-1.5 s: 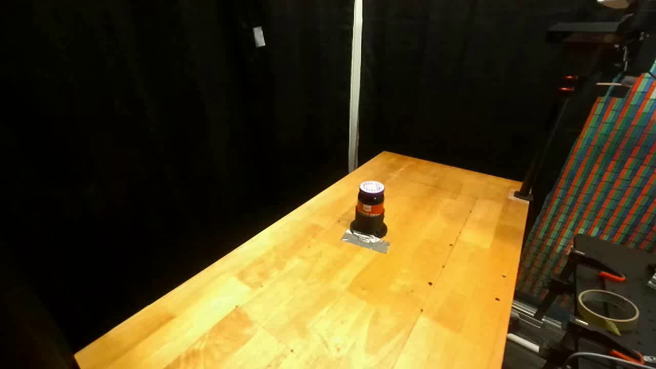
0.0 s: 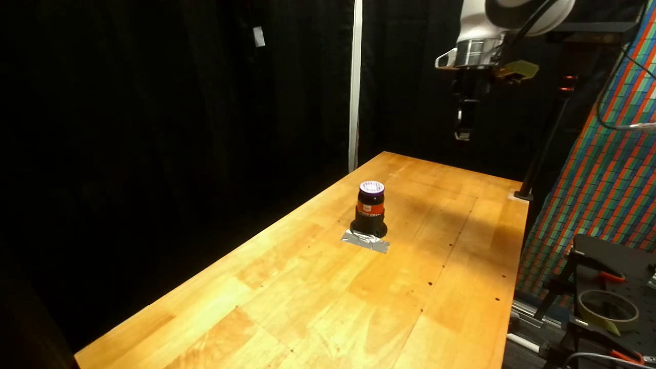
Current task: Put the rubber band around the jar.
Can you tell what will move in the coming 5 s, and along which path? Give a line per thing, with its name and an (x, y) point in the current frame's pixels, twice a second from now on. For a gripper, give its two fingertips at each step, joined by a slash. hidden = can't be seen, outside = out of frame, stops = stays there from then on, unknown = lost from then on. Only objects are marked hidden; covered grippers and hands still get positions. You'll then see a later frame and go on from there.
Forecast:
thin tan rubber band: (458, 135) (399, 162) (369, 172) (368, 185) (365, 195) (373, 197) (379, 195) (377, 194) (380, 192) (381, 191) (375, 193)
gripper: (459, 142)/(462, 148) (400, 163)/(397, 171) (372, 171)/(364, 178) (371, 182)/(361, 188) (369, 193)/(359, 203) (389, 190)/(380, 206) (404, 187)/(397, 203) (394, 193)/(390, 203) (394, 189)/(394, 191) (419, 189)/(419, 193) (435, 173)/(436, 176)

